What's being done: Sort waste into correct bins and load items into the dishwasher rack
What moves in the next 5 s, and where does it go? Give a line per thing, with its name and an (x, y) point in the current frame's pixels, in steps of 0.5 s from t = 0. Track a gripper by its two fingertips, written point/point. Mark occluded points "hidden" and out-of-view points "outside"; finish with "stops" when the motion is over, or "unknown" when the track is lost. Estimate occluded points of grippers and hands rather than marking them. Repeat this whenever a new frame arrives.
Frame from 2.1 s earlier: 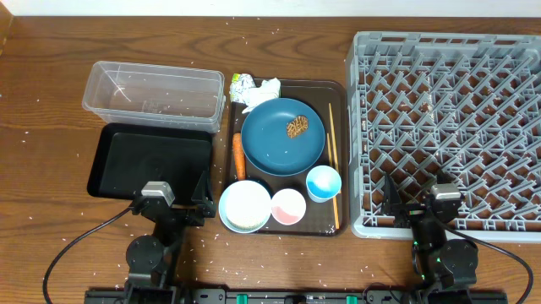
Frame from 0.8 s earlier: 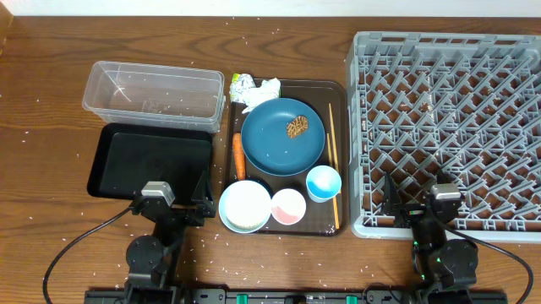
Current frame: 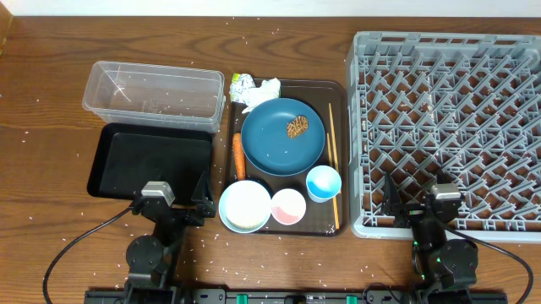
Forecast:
pink cup: (288, 206) (288, 206) (288, 206) (288, 206) (288, 206) (285, 200) (282, 195) (284, 188) (294, 184) stops
robot's left gripper: (166, 174)/(205, 173) (172, 166)/(212, 172) (166, 166)/(211, 166) (211, 173)/(254, 178) (250, 188)/(279, 202) (271, 199)/(277, 202) (270, 196)/(271, 196) (263, 180)/(264, 180) (276, 167)/(277, 168) (290, 175)/(290, 175) (291, 176)/(291, 177)
robot's right gripper: (388, 175)/(434, 171) (371, 182)/(415, 168) (379, 179)/(426, 165) (364, 150)/(405, 140) (371, 144)/(412, 142) (374, 149)/(416, 148) (375, 150)/(416, 149) (361, 157)/(392, 151) (325, 193)/(342, 159) (324, 210)/(319, 160) (314, 211)/(307, 170)

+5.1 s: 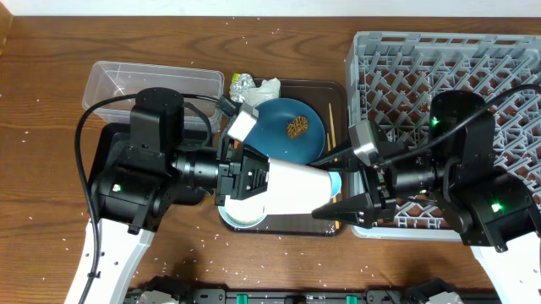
pink cup: (298, 187) (298, 184) (343, 159) (388, 134) (446, 153) (493, 179) (479, 185) stops
light blue cup: (323, 183) (323, 183) (323, 183) (323, 183) (323, 183) (323, 183) (323, 183) (323, 183) (323, 183) (318, 184) (304, 178)
robot's left gripper: (291, 176)/(291, 176) (291, 172)/(291, 173) (289, 158)/(295, 183) (276, 144)/(285, 166) (276, 149)/(284, 168) (276, 151)/(284, 169) (275, 150)/(284, 169) (268, 154)/(303, 169) (298, 169)/(325, 181) (300, 173)/(312, 177) (291, 170)/(292, 170)
robot's right gripper: (314, 211)/(307, 171) (313, 210)/(307, 173) (305, 203)/(304, 174) (372, 151)/(391, 146) (468, 162)/(485, 178) (487, 177)/(501, 196) (471, 158)/(487, 185) (455, 133)/(484, 144) (456, 137)/(485, 151) stops

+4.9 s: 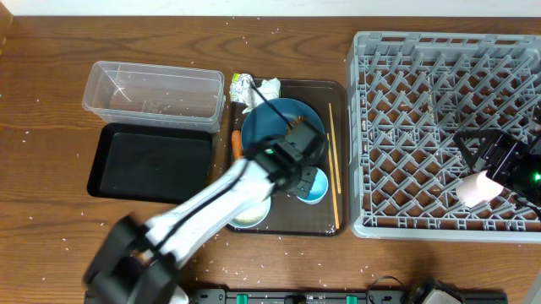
light blue cup: (311, 186) (276, 146) (289, 165) (289, 168) (321, 161) (400, 163) (461, 166) (448, 175) (431, 182) stops
robot's left gripper: (297, 178)/(298, 178) (260, 142)/(260, 142) (280, 158)/(280, 159) (279, 160)/(279, 160) (263, 141)/(282, 148) (251, 152)/(277, 152) (250, 154)/(277, 154) (250, 155)/(276, 154) (250, 155)/(276, 154) (203, 158)/(243, 153) (223, 140)/(255, 140)
robot's right gripper: (457, 136)/(484, 150) (373, 154)/(395, 140) (314, 197)/(318, 156) (294, 193)/(296, 165) (344, 160)/(360, 146) (451, 157)/(478, 167) (447, 167)/(471, 179) (438, 176)/(463, 188) (428, 174)/(466, 193) (416, 129)/(457, 129) (409, 141)/(447, 141)

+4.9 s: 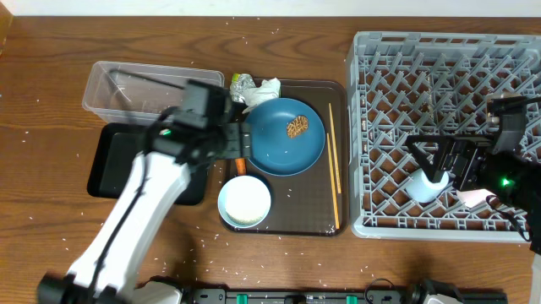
dark blue plate: (282, 136) (282, 136) (291, 137) (277, 142) (221, 151) (147, 142) (144, 142) (150, 139) (265, 123) (308, 148) (333, 133)
brown food scrap: (297, 127) (297, 127) (303, 128) (290, 137) (240, 162) hidden hidden hidden (199, 161) hidden hidden
robot's left gripper: (214, 141)/(250, 139) (241, 146)/(252, 146) (251, 147)/(264, 147) (254, 146)/(255, 146) (171, 149)/(172, 149) (109, 161)/(111, 161) (123, 138)/(124, 138) (131, 141)/(132, 141) (211, 123)/(213, 123) (253, 134)/(254, 134) (233, 130)/(283, 141)
robot's right gripper: (409, 139)/(449, 138) (408, 140)/(443, 142) (408, 140)/(443, 142) (408, 140)/(443, 143) (407, 142)/(442, 145) (407, 143)/(443, 145) (406, 147)/(442, 149) (406, 147)/(443, 149) (357, 166)/(383, 145) (341, 140)/(353, 135) (387, 123)/(387, 123)

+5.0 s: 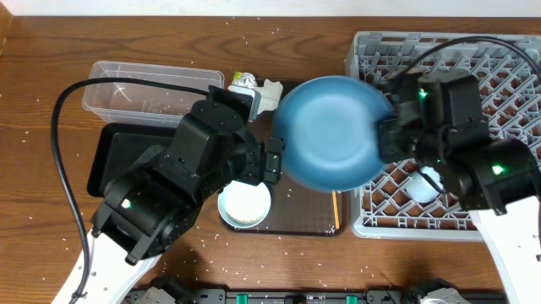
dark blue plate: (333, 133) (487, 52) hidden (525, 89) (518, 89) stops
robot's left gripper: (233, 130)/(283, 141) (227, 139)/(277, 150) (218, 153)/(268, 165) (218, 154)/(268, 165) (216, 158)/(266, 170) (210, 163)/(261, 174) (155, 179)/(211, 183) (217, 196)/(248, 200) (258, 209)/(270, 213) (267, 211)/(268, 212) (267, 210)/(270, 211)
robot's right gripper: (387, 123)/(387, 123) outside outside outside (503, 62)/(534, 47) (432, 67)/(460, 39) (343, 131)/(386, 107) (347, 132)/(391, 136) (359, 129)/(403, 140) stops

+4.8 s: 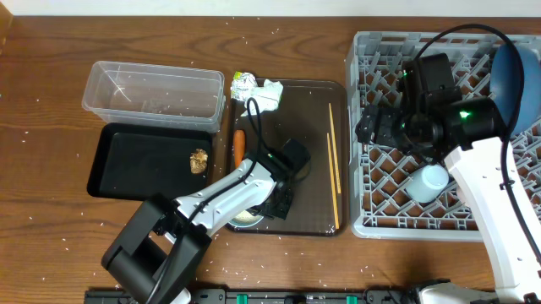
light blue bowl: (244, 202) (237, 193) (230, 183) (223, 174) (173, 158) (168, 157) (167, 155) (170, 160) (172, 162) (177, 162) (182, 159)
white rice: (246, 202) hidden hidden hidden (173, 167) (168, 180) (164, 189) stops
robot's left gripper: (267, 211)/(268, 211) (266, 210)/(271, 212) (265, 213)/(266, 213) (241, 172)/(242, 172) (183, 141)/(183, 141) (168, 151)/(168, 151) (169, 152)/(169, 152) (171, 156)/(171, 156) (172, 158)/(172, 157) (176, 157)/(176, 157) (184, 153)/(184, 153)

